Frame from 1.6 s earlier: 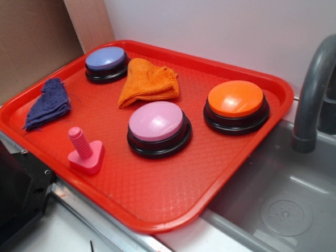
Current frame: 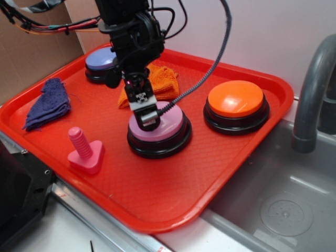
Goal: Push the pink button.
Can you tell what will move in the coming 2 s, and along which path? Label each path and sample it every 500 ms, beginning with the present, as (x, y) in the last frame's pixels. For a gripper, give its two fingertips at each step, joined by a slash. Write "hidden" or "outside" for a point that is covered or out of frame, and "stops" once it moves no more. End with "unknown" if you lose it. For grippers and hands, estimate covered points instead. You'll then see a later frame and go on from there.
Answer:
robot's right gripper: (147, 97)/(157, 121) (154, 107)/(163, 131) (141, 76)/(148, 102) (128, 61)/(136, 85) (131, 65)/(140, 89)

